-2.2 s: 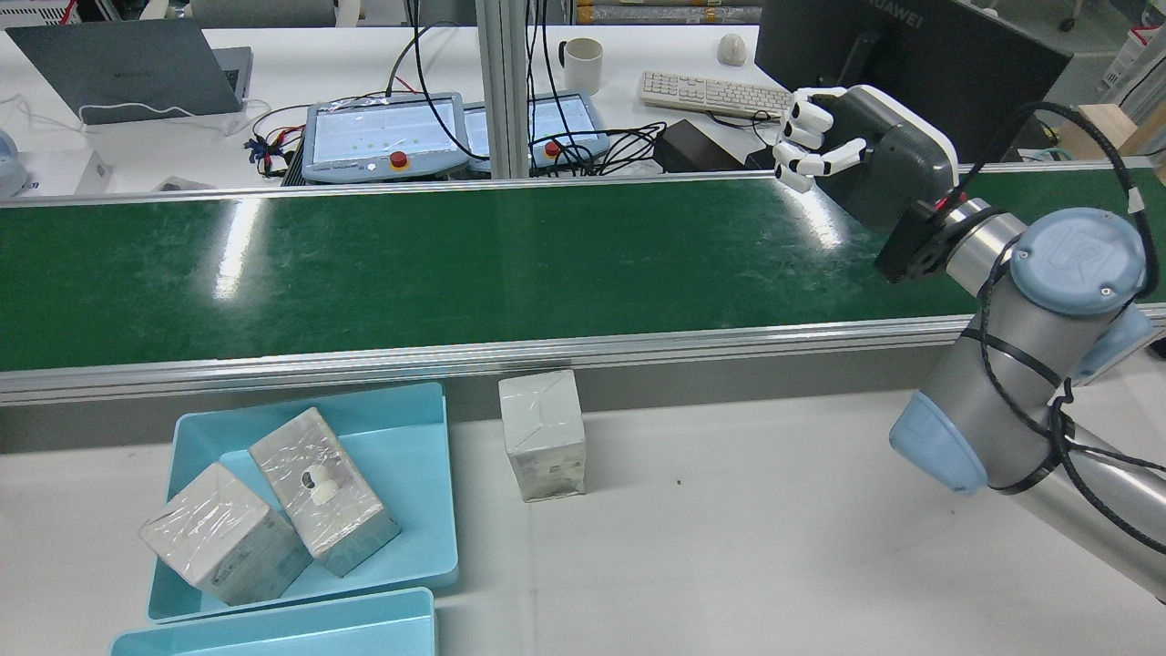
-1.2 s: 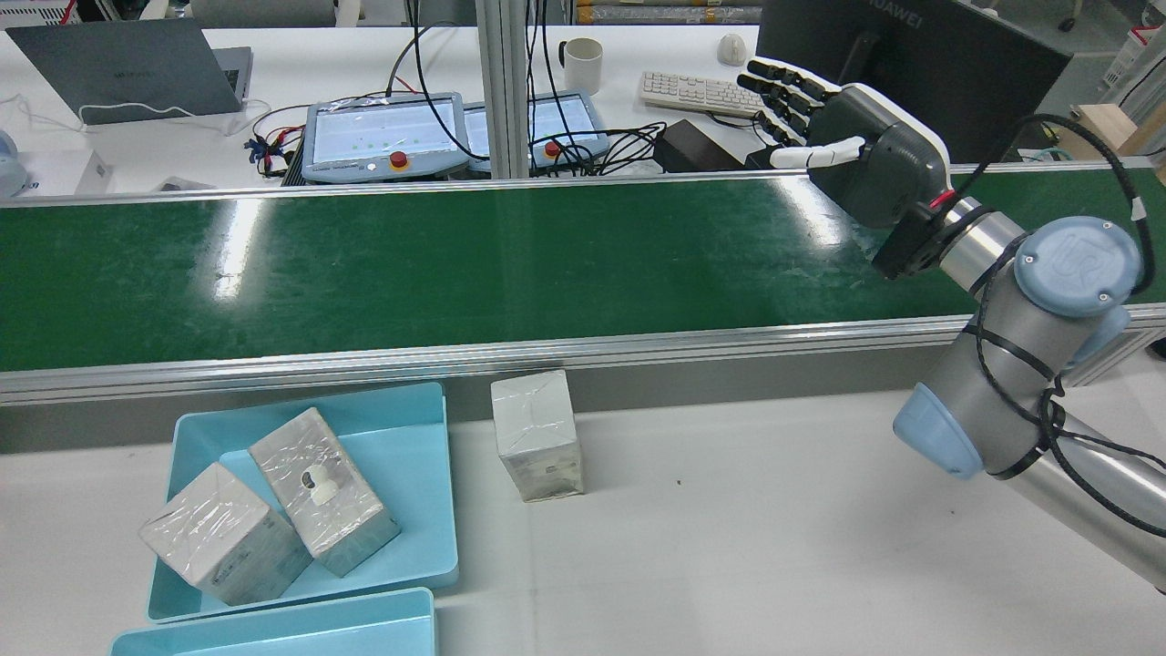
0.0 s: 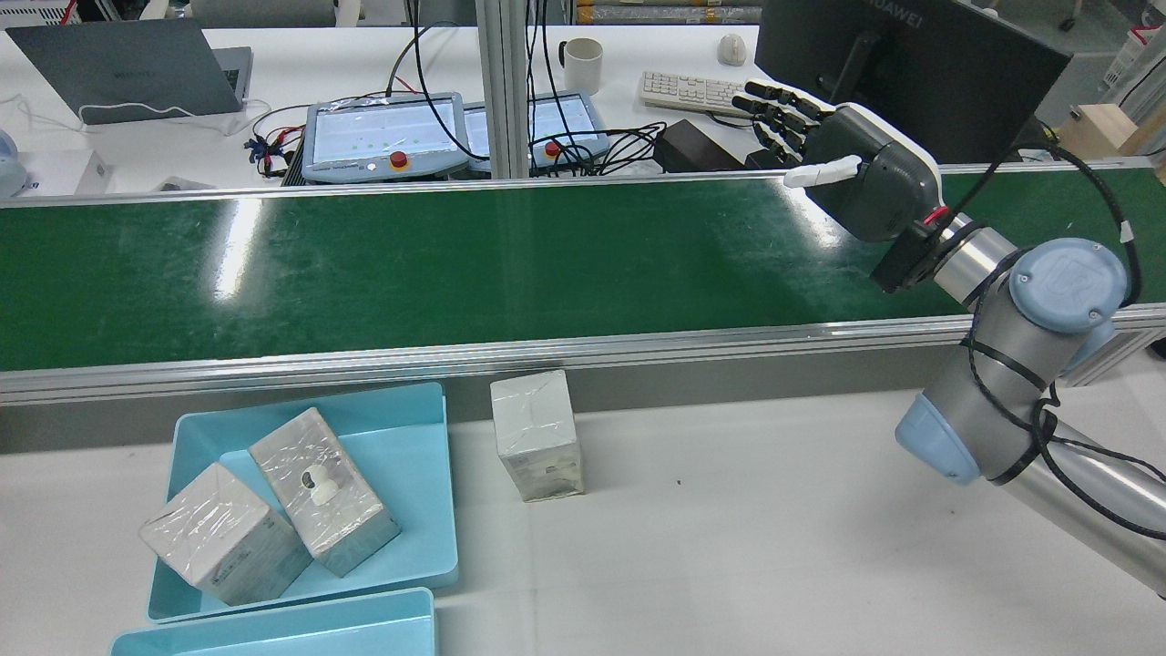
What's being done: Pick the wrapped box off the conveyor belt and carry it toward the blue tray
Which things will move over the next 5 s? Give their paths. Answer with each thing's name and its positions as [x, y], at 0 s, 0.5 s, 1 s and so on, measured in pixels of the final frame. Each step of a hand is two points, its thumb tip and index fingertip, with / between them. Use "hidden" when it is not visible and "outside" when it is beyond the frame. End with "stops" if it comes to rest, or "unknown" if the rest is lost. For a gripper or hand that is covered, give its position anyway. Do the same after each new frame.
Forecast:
white plastic-wrapped box with dark logos: hidden hidden hidden hidden [7, 255] [16, 251] [24, 242] [33, 232] [51, 227] [72, 225] [94, 222]

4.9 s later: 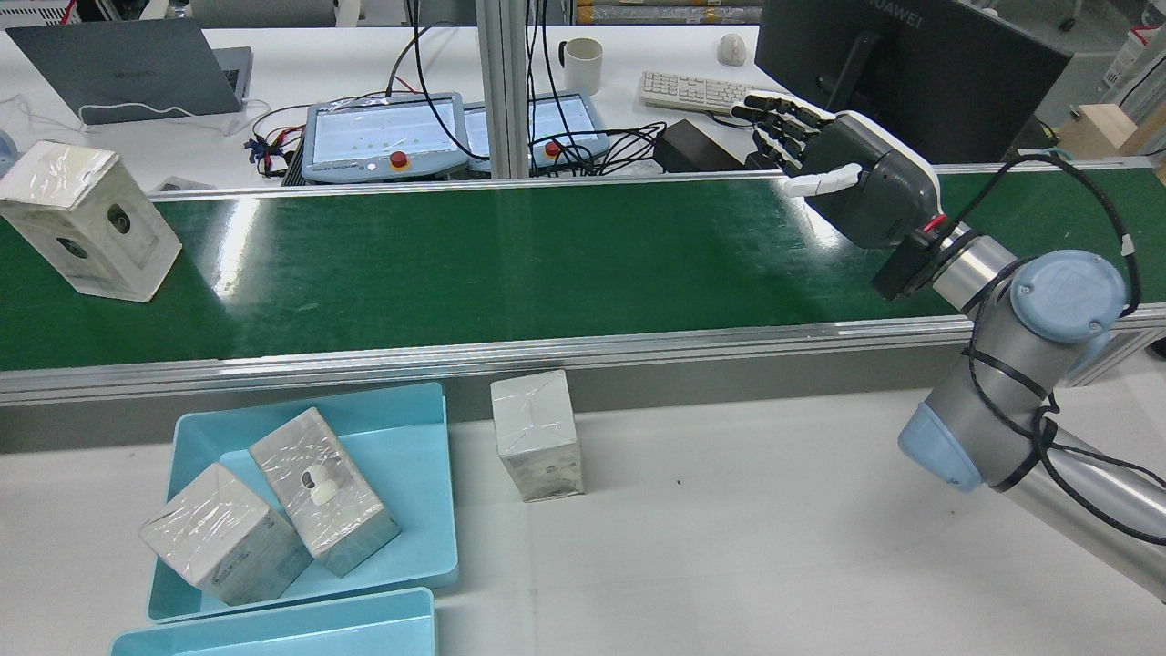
white plastic-wrapped box with dark logos: [89, 222] [118, 221] [147, 219] [176, 218] [205, 217] [237, 216] [265, 215] [294, 214] [323, 212] [352, 210] [381, 209]
five-fingered robot hand: [782, 188]/[743, 100] [780, 186]/[743, 100] [778, 186]/[743, 100] [778, 186]/[743, 101] [778, 186]/[742, 102] [775, 188]/[739, 104] [773, 189]/[738, 107] [770, 187]/[741, 109] [772, 191]/[740, 108] [764, 195]/[736, 109] [754, 198]/[732, 112]

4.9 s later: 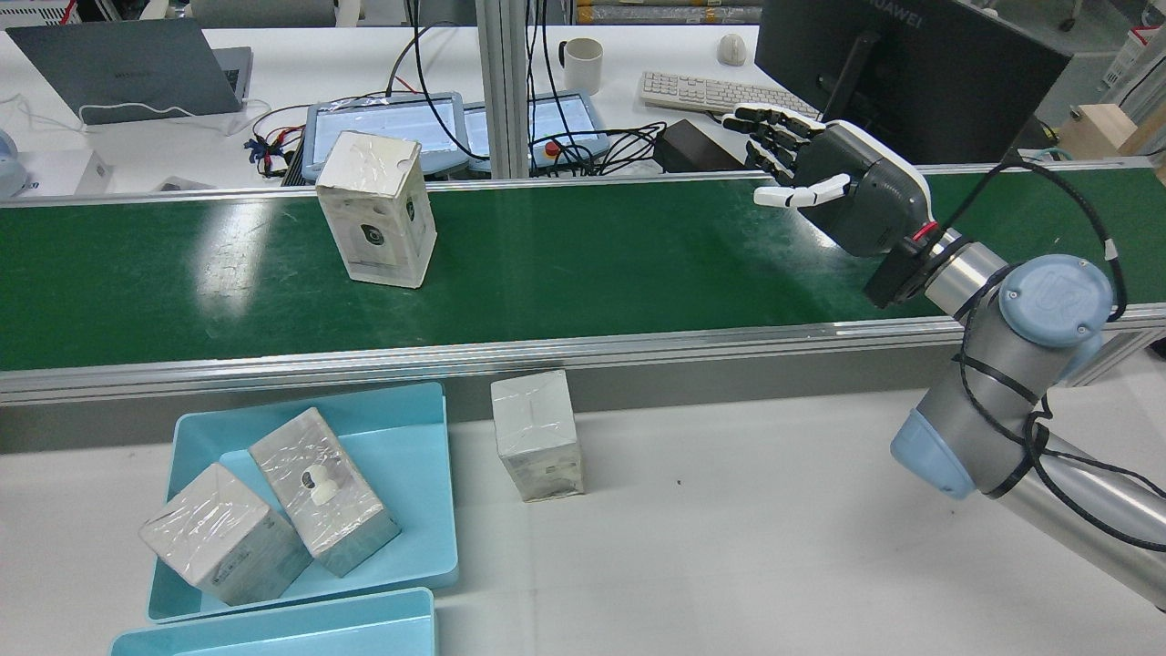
white plastic-wrapped box with dark logos: [377, 210] [404, 208] [431, 207] [459, 206] [487, 206] [517, 204] [546, 202] [573, 202] [602, 200] [629, 199] [655, 199]
five-fingered robot hand: [754, 197]/[732, 111] [754, 204]/[729, 115] [758, 207]/[728, 119] [757, 204]/[726, 123] [751, 211]/[723, 126] [744, 215]/[721, 128] [736, 215]/[712, 130] [717, 214]/[693, 133] [712, 221]/[686, 136] [709, 226]/[683, 140] [702, 231]/[681, 146]

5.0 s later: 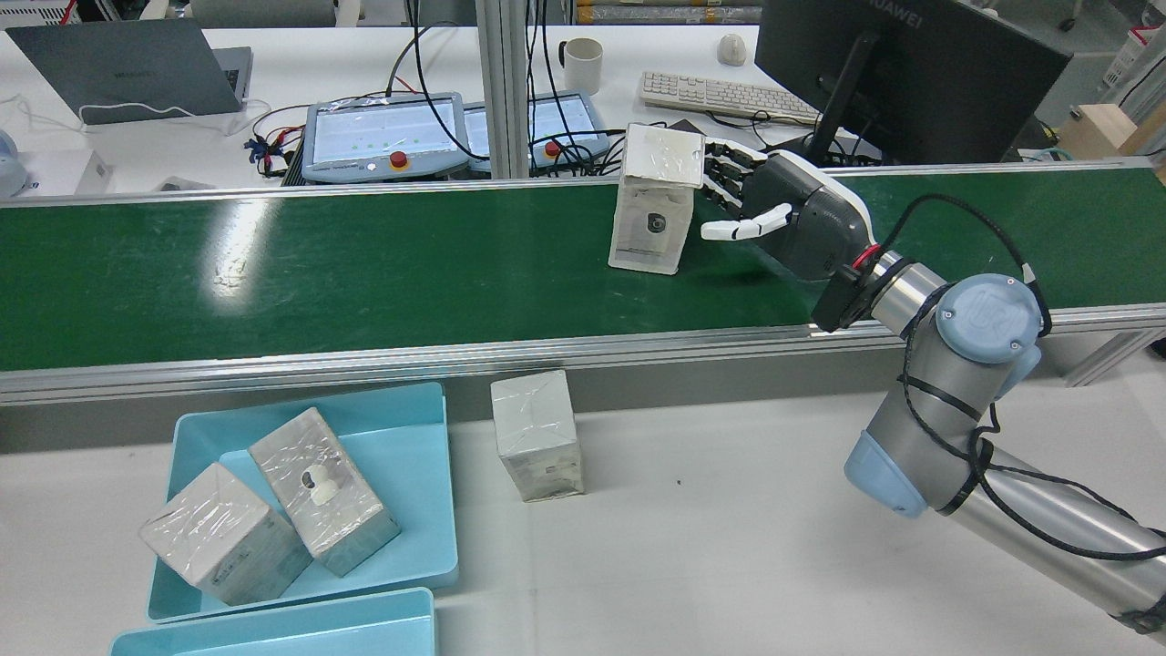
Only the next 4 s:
white plastic-wrapped box with dark logos: [656, 199] [681, 198] [693, 200] [691, 208] [672, 213] [599, 243] [465, 321] [376, 382] [302, 428]
five-fingered robot hand: [701, 231]/[681, 146] [701, 231]/[682, 146] [694, 227]/[683, 148] [684, 232]/[677, 151] [668, 232]/[656, 142] [596, 240]/[587, 155] [446, 312]/[449, 226] [361, 410]/[358, 288] [327, 448]/[306, 292]

